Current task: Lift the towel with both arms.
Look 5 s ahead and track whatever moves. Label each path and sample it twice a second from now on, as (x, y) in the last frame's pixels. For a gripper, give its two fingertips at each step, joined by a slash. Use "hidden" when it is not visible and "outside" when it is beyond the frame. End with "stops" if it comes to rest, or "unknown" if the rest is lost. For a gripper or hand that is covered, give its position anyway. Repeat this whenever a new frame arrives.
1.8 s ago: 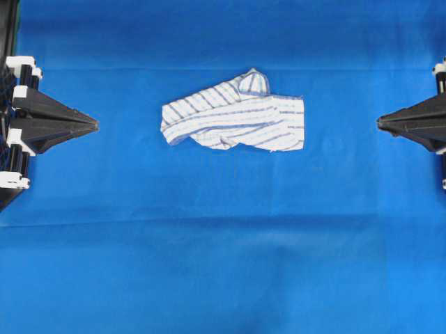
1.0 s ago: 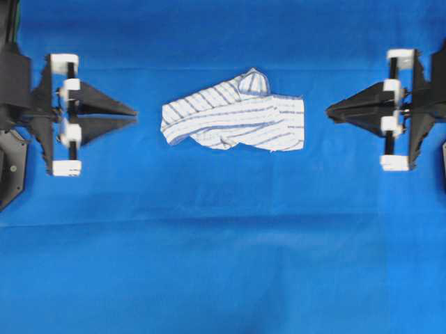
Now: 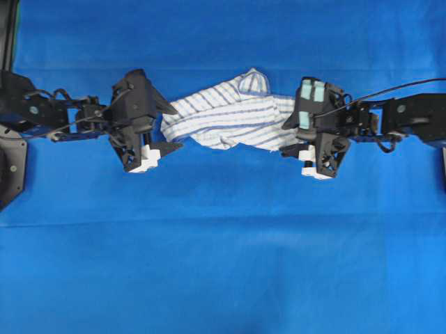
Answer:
blue-striped white towel: (237, 117) (236, 116) (229, 121) (229, 98) (229, 80) (230, 81) (232, 115) (233, 136) stops
robot's left gripper: (178, 106)/(185, 148) (181, 124)/(182, 136) (180, 119)/(181, 123) (172, 96)/(173, 101) (162, 74)/(162, 80) (162, 74)/(162, 82) (156, 40)/(157, 113) (180, 97)/(178, 157) (185, 131)/(184, 179) (187, 143)/(187, 186) (184, 144)/(183, 182)
robot's right gripper: (280, 156)/(285, 119) (277, 146)/(279, 129) (282, 134)/(284, 119) (300, 102)/(303, 82) (326, 59)/(330, 34) (327, 58)/(331, 33) (324, 77)/(335, 11) (302, 116)/(309, 61) (293, 156)/(297, 112) (283, 164)/(287, 125) (273, 158)/(277, 128)

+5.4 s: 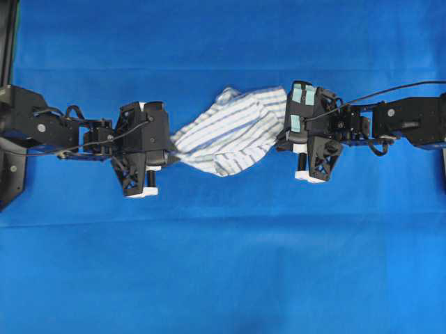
blue-striped white towel: (233, 132) (232, 136) (235, 106) (233, 80) (226, 95) (217, 135) stops
robot's left gripper: (181, 157)/(181, 162) (185, 141)/(185, 147) (183, 112)/(184, 120) (160, 80)/(160, 89) (157, 77)/(157, 88) (150, 42)/(149, 116) (176, 96)/(174, 157) (186, 136)/(184, 186) (177, 155)/(176, 198) (176, 161)/(175, 200) (175, 178)/(175, 182)
robot's right gripper: (276, 149)/(277, 135) (286, 127)/(288, 111) (300, 90)/(303, 70) (323, 49)/(327, 26) (322, 51)/(326, 27) (318, 72)/(329, 6) (312, 103)/(321, 46) (280, 157)/(283, 109) (259, 184)/(260, 142) (252, 189)/(253, 150) (250, 171)/(251, 159)

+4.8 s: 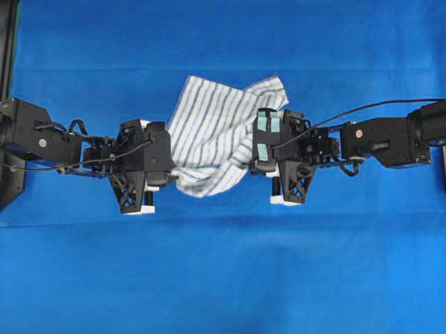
blue-striped white towel: (217, 134) (216, 136) (205, 143) (187, 100) (192, 73) (183, 91) (175, 109) (169, 124) stops
robot's left gripper: (175, 176)/(175, 185) (176, 173)/(176, 177) (174, 150)/(174, 156) (145, 68)/(146, 74) (131, 36)/(131, 43) (133, 15)/(135, 66) (139, 28)/(138, 101) (169, 112)/(170, 166) (173, 142)/(175, 188) (176, 154)/(178, 196) (175, 159)/(177, 189)
robot's right gripper: (250, 171)/(250, 159) (252, 166)/(253, 155) (262, 136)/(263, 122) (291, 74)/(293, 55) (315, 44)/(318, 23) (314, 51)/(318, 16) (308, 77)/(318, 5) (271, 129)/(277, 76) (248, 154)/(251, 111) (239, 160)/(243, 121) (238, 152)/(240, 126)

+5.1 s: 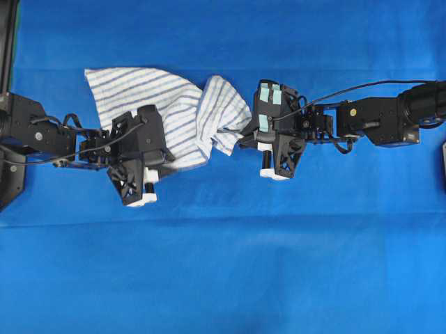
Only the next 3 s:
blue-striped white towel: (169, 123) (168, 120) (208, 124) (220, 91) (223, 110) (226, 129) (229, 149)
robot's left gripper: (173, 163)/(174, 179) (171, 163)/(171, 166) (159, 137)/(159, 141) (139, 96)/(139, 100) (132, 78)/(133, 83) (134, 54)/(135, 102) (138, 45)/(139, 112)
robot's right gripper: (238, 146)/(240, 132) (243, 140)/(244, 126) (270, 101)/(273, 83) (324, 44)/(328, 20) (338, 28)/(343, 3) (327, 55)/outside (326, 56)/outside

